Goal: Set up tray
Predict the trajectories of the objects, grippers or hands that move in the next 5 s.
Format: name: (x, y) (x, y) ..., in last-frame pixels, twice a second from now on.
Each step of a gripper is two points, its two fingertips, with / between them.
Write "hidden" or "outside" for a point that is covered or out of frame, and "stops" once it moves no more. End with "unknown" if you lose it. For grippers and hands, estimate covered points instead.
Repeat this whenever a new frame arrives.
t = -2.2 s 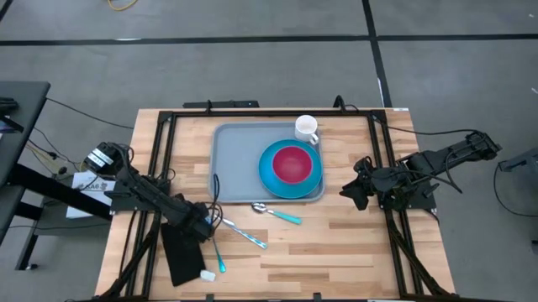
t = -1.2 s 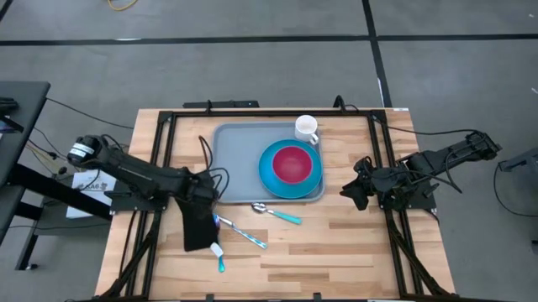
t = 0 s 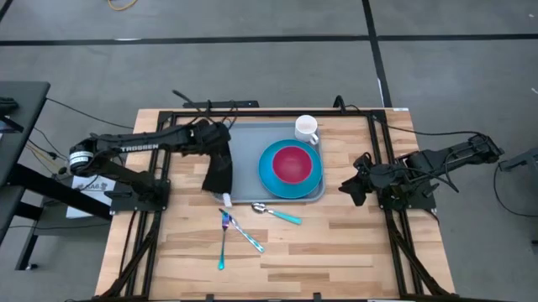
black cloth napkin: (219, 169) (232, 163) (235, 159) stops
robot's left gripper: (224, 144)/(224, 144) (236, 145)/(236, 145) (239, 138)/(239, 138) (240, 137)/(240, 137) (239, 136)/(240, 138) (238, 132)/(240, 137) (238, 143)/(241, 150) (240, 170)/(244, 176) (222, 186)/(229, 189) (219, 212)/(226, 215) (220, 228)/(227, 231)

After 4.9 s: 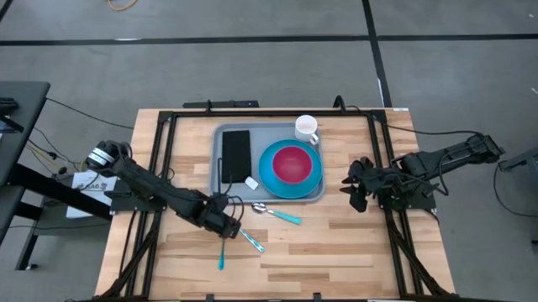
iridescent fork: (224, 241) (224, 241) (224, 241) (224, 241) (224, 241) (221, 237) (217, 228) (218, 177) (224, 146) (228, 152) (227, 157)
robot's left gripper: (221, 225)/(228, 228) (218, 240)/(225, 242) (220, 241)/(228, 244) (221, 241)/(228, 243) (220, 242)/(227, 244) (222, 242)/(223, 242) (214, 226)/(214, 226) (217, 175)/(217, 175) (226, 143)/(226, 143) (231, 152)/(231, 152) (228, 156)/(228, 156)

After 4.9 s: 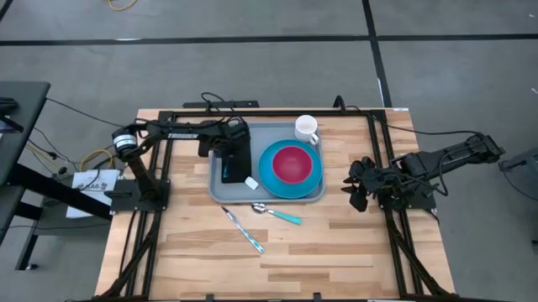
spoon with teal handle: (276, 213) (276, 213) (276, 213) (276, 213) (276, 213) (276, 213) (276, 213) (276, 213) (276, 213) (270, 211) (261, 209)
robot's left gripper: (228, 155)/(228, 155) (227, 156)/(228, 156) (226, 156)/(231, 156) (237, 150)/(241, 153) (252, 185)/(252, 192) (272, 190)/(271, 196) (281, 202)/(279, 208) (279, 210)/(277, 215) (279, 212)/(276, 217) (278, 214)/(276, 217) (263, 210)/(263, 212)

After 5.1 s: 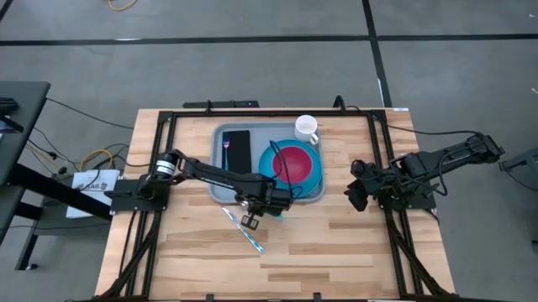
spoon with teal handle: (259, 208) (263, 199) (267, 191) (271, 182) (272, 182) (274, 182) (276, 181) (279, 174) (281, 168) (281, 164) (280, 159)
robot's left gripper: (260, 208)/(260, 209) (258, 183)/(257, 184) (266, 175)/(265, 176) (273, 170)/(272, 171) (276, 171)/(275, 173) (281, 167)/(280, 169) (281, 164)/(280, 165) (278, 145)/(275, 152) (271, 139)/(270, 147) (270, 137)/(270, 145) (262, 136)/(262, 144)
robot's right gripper: (344, 193)/(347, 188) (338, 198)/(340, 193) (311, 201)/(312, 198) (297, 194)/(298, 191) (291, 181)/(293, 178) (292, 181)/(293, 179) (293, 181)/(293, 181) (292, 179)/(293, 178) (291, 171)/(291, 171) (290, 169)/(290, 169) (289, 161)/(289, 161)

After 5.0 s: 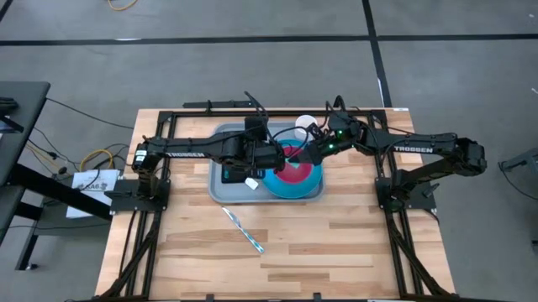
spoon with teal handle: (280, 159) (275, 155) (259, 154) (247, 154) (237, 160) (233, 165) stops
robot's left gripper: (262, 136)/(262, 144) (254, 136)/(253, 144) (246, 135)/(246, 143) (237, 140)/(237, 143) (232, 144)/(232, 144) (233, 139)/(233, 140) (236, 140)/(236, 140) (236, 143)/(239, 147) (234, 148)/(239, 154) (233, 150)/(240, 155) (230, 158)/(237, 163)
robot's right gripper: (289, 161)/(289, 161) (285, 152)/(286, 152) (263, 156)/(263, 156) (263, 152)/(263, 152) (253, 164)/(253, 164) (253, 160)/(253, 160) (277, 154)/(277, 154) (309, 158)/(311, 155) (334, 171)/(339, 165) (345, 176)/(349, 170) (347, 178)/(351, 172)

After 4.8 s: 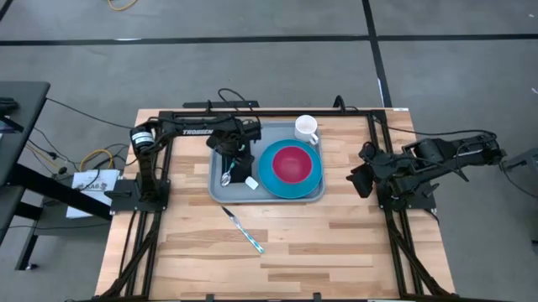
robot's left gripper: (228, 157)/(235, 162) (233, 159)/(240, 164) (233, 158)/(241, 163) (233, 159)/(241, 164) (227, 167)/(235, 171) (228, 166)/(236, 170) (234, 164)/(238, 167) stops

